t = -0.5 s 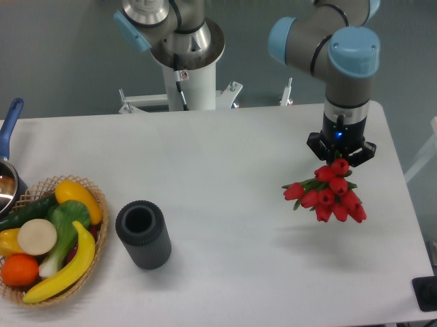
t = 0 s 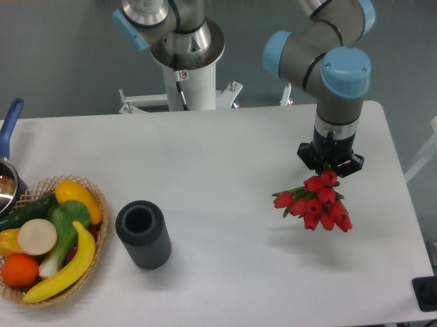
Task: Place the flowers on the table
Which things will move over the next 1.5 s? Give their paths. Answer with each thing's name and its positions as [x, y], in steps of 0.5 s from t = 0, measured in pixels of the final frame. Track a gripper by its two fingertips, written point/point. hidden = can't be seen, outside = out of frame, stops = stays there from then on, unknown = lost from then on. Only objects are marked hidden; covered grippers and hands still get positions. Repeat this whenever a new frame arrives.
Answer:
red tulip bouquet: [316, 199] [302, 216] [294, 227] [294, 226]
black robot gripper: [324, 173]/[333, 174] [309, 188]/[323, 192] [294, 192]/[324, 201] [290, 187]/[330, 200]

